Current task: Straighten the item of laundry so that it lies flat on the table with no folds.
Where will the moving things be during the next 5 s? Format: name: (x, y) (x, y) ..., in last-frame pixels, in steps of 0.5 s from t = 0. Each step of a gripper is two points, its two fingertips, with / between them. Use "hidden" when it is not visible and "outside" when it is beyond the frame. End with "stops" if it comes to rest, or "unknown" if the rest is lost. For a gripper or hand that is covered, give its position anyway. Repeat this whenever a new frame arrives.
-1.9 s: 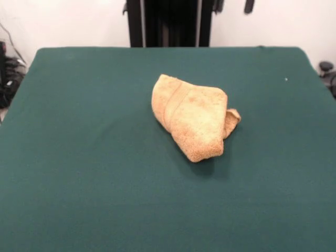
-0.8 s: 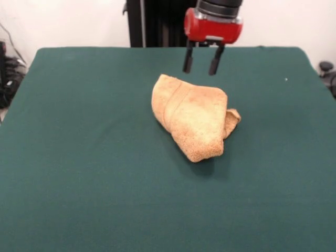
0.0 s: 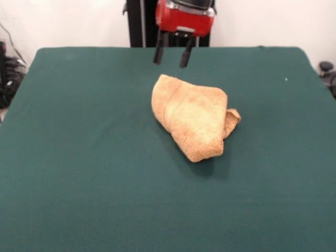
gripper: (173, 73)/(154, 71) (199, 80)/(181, 80) (229, 75)/(211, 77) (236, 77)/(218, 79) (237, 84)/(218, 86) (237, 93)/(219, 96) (239, 99)/(223, 104) (233, 106)/(218, 111) (232, 107)/(218, 112) (232, 100)/(217, 105) (242, 97)/(226, 102)

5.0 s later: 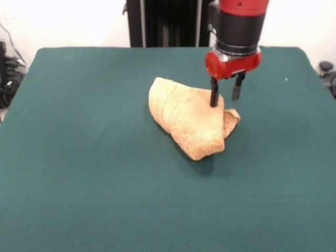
gripper: (232, 100)/(217, 104) (243, 97)/(227, 102) (249, 99)/(233, 105) (249, 99)/(233, 105) (242, 102)/(228, 108) (238, 106)/(225, 112) (240, 109)/(226, 115) (240, 111)/(226, 118) (241, 112)/(227, 118) (234, 115)/(234, 115) (234, 115)/(234, 115)

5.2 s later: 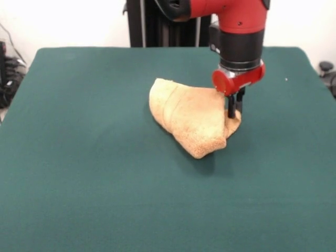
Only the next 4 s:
orange towel: (193, 115) (186, 114) (161, 136) (155, 130) (156, 125) (164, 131) (175, 138) (182, 142) (181, 143)
gripper: (235, 113)/(235, 113) (230, 93)/(230, 93) (205, 70)/(205, 70) (189, 53)/(189, 53) (201, 53)/(201, 53) (214, 77)/(214, 77) (262, 114)/(262, 114) (265, 126)/(265, 126) (237, 136)/(237, 136)

